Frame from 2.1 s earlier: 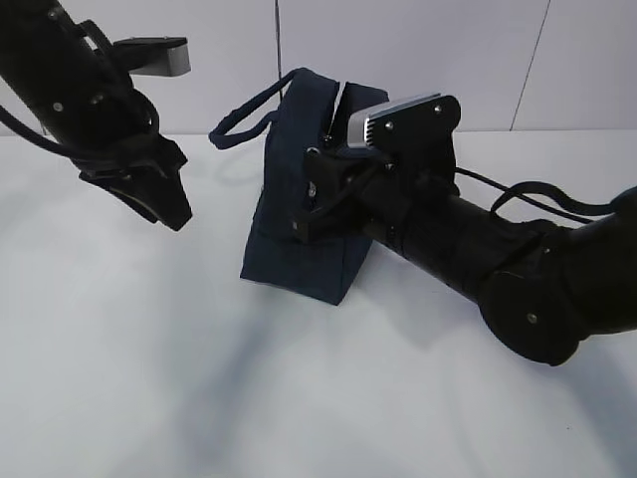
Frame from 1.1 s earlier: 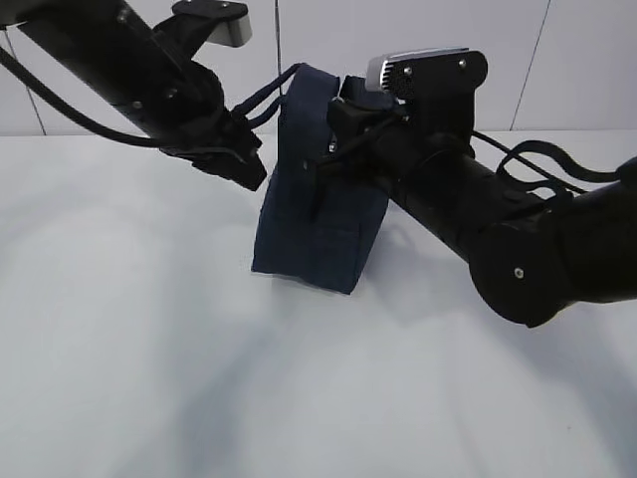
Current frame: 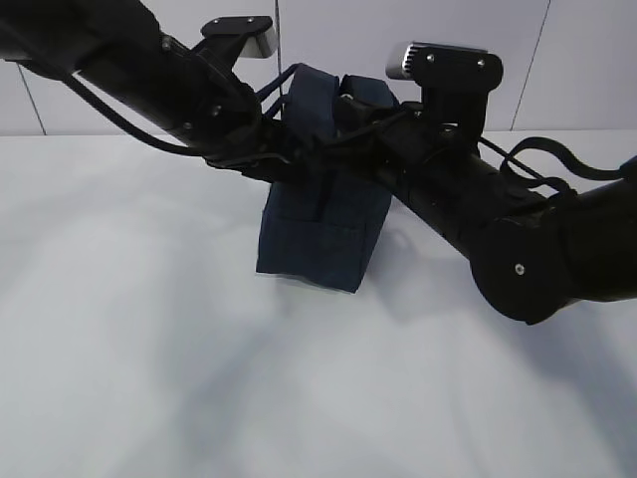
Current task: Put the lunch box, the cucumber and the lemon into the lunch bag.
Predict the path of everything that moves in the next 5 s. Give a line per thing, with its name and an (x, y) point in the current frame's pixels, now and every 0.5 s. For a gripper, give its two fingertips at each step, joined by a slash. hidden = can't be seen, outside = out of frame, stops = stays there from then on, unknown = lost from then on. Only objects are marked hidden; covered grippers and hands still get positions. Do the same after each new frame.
dark blue lunch bag: (324, 179) (326, 179) (329, 180) (333, 184) (337, 189) (339, 194) (341, 200) (340, 202) (338, 202) (337, 204) (333, 205)
robot's left gripper: (286, 173)/(307, 179) (300, 185)/(301, 185) (299, 189)/(300, 189) (296, 184)/(297, 185) (305, 195)/(306, 196) (313, 202)/(313, 202) (313, 213)/(314, 213) (286, 176)/(313, 179) (276, 103)/(306, 97) (316, 116)/(344, 109) (334, 135)/(338, 133)
robot's right gripper: (345, 113)/(345, 113) (356, 104)/(356, 104) (381, 71)/(381, 71) (386, 66)/(386, 66) (381, 55)/(381, 55) (387, 66)/(387, 66) (382, 82)/(382, 82) (378, 72)/(378, 72) (378, 74)/(378, 74) stops

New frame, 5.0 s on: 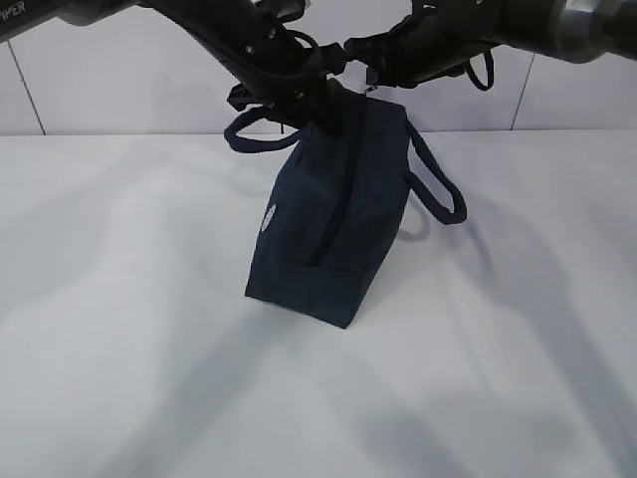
dark blue lunch bag: (333, 205) (330, 207) (330, 207) (325, 211) (322, 219) (321, 227) (315, 233) (310, 236) (301, 236) (292, 235) (291, 234)
robot's left gripper: (332, 134)/(341, 132) (330, 138)/(330, 137) (337, 136)/(337, 136) (331, 130)/(331, 129) (339, 131)/(339, 131) (340, 133)/(340, 133) (328, 153)/(328, 153) (326, 160)/(326, 160) (313, 162)/(313, 162) (295, 164)/(296, 164) (261, 157)/(290, 159)
robot's right gripper: (378, 79)/(378, 79) (376, 97)/(376, 97) (376, 86)/(376, 86) (376, 94)/(376, 94) (372, 118)/(372, 118) (367, 140)/(367, 140) (372, 151)/(372, 151) (368, 154)/(368, 154) (369, 138)/(378, 138) (391, 112)/(419, 106) (425, 85)/(456, 76)

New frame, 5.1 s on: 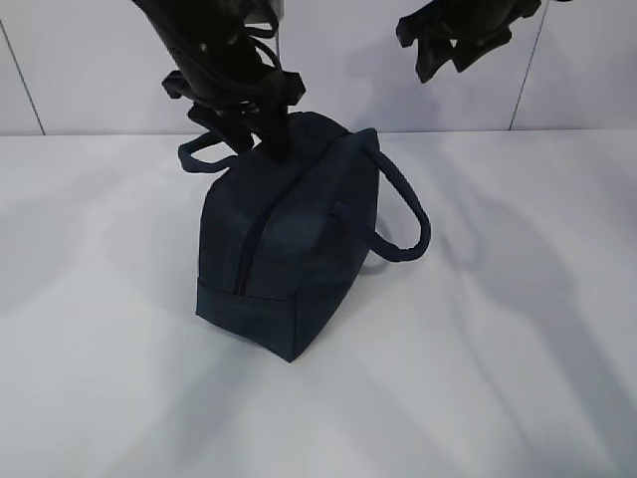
robot's left gripper: (255, 150)/(285, 153) (224, 90)/(257, 94) (135, 57)/(172, 64) outside/(28, 62) outside outside stops
robot's right gripper: (428, 73)/(459, 65) (472, 55)/(509, 46) (553, 85)/(596, 75) outside outside outside stops

